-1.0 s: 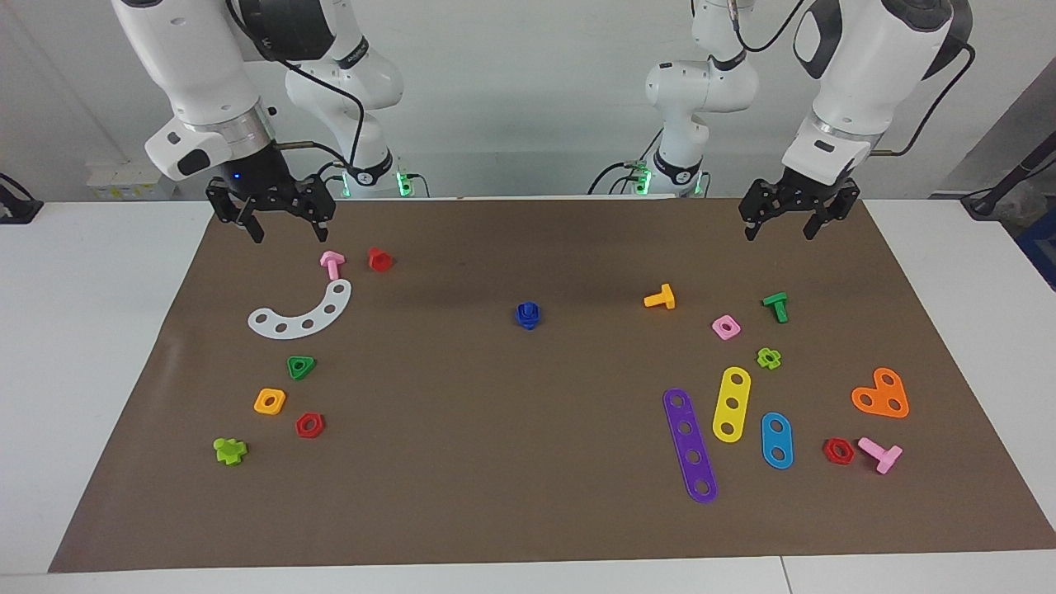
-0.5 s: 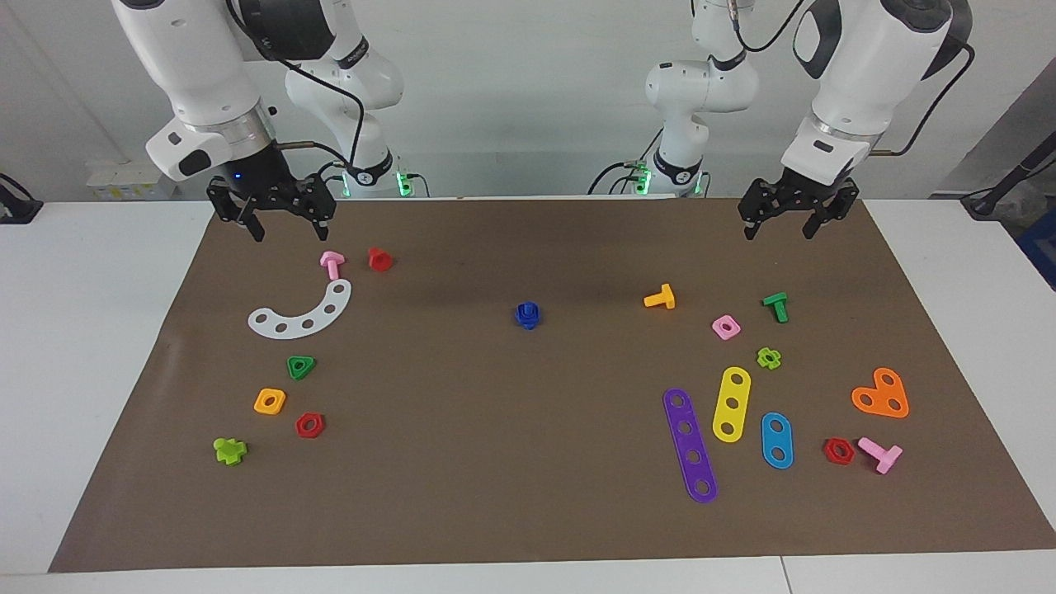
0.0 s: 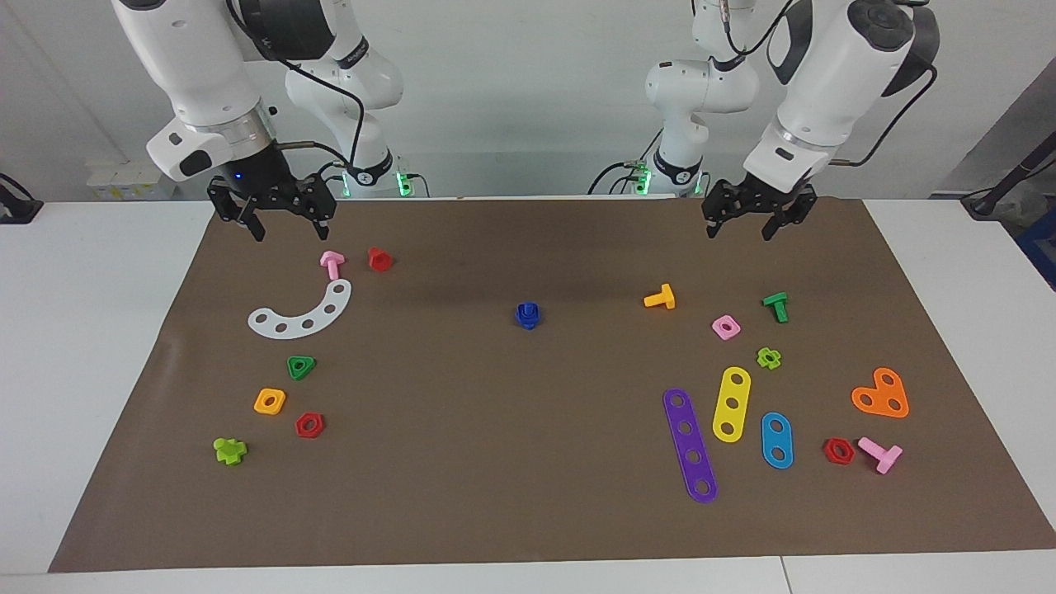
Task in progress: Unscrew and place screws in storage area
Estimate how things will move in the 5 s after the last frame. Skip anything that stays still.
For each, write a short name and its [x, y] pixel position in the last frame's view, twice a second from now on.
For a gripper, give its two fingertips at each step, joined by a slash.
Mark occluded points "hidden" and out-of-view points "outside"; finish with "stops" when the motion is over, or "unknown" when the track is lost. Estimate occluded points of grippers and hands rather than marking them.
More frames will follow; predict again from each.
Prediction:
blue square nut: [528, 312] [528, 312] [528, 312] [528, 312] [528, 312] [528, 311] [528, 310] [543, 311] [624, 328] [672, 344] [672, 358]
robot's left gripper: [716, 234]/[767, 235] [608, 270]/[656, 269] [532, 302]/[577, 304] [505, 313]/[545, 319] [509, 311]/[543, 319] [509, 311]/[538, 319] [514, 314]/[534, 319] [517, 308]/[538, 312] [610, 328]/[634, 327] [668, 351]/[689, 348] [668, 353]/[708, 347]
robot's right gripper: [263, 235]/[321, 235] [263, 235]/[322, 235] [263, 235]/[322, 235] [263, 235]/[322, 235] [263, 236]/[322, 235] [263, 235]/[322, 235] [264, 236]/[322, 235] [264, 236]/[323, 235] [305, 243]/[362, 242] [417, 260]/[468, 255] [499, 298]/[537, 293]

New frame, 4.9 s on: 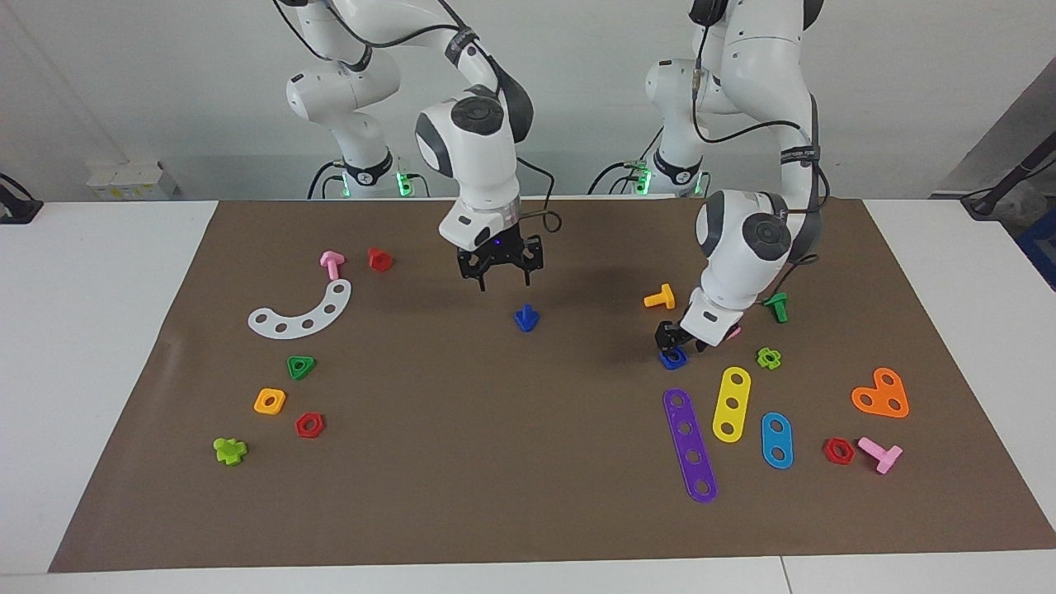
blue screw: [526, 318] [526, 318] [526, 318] [517, 320] [455, 328] [380, 345] [356, 348] stops
robot's left gripper: [667, 353]/[700, 349] [718, 334]/[760, 324] [795, 303]/[839, 295] [806, 268]/[852, 260] [823, 248]/[864, 243] [831, 232]/[887, 235] [809, 219]/[867, 229] [787, 210]/[842, 218] [812, 186]/[869, 194] [812, 218]/[870, 224] [808, 227]/[865, 230]
robot's right gripper: [487, 291]/[528, 286] [512, 307]/[543, 302] [513, 311]/[539, 307] [520, 311]/[528, 310] [450, 317]/[459, 318] [369, 335]/[378, 336] [345, 336]/[354, 337] [330, 339]/[350, 341] [302, 329]/[350, 333] [278, 266]/[331, 270] [262, 223]/[319, 227]

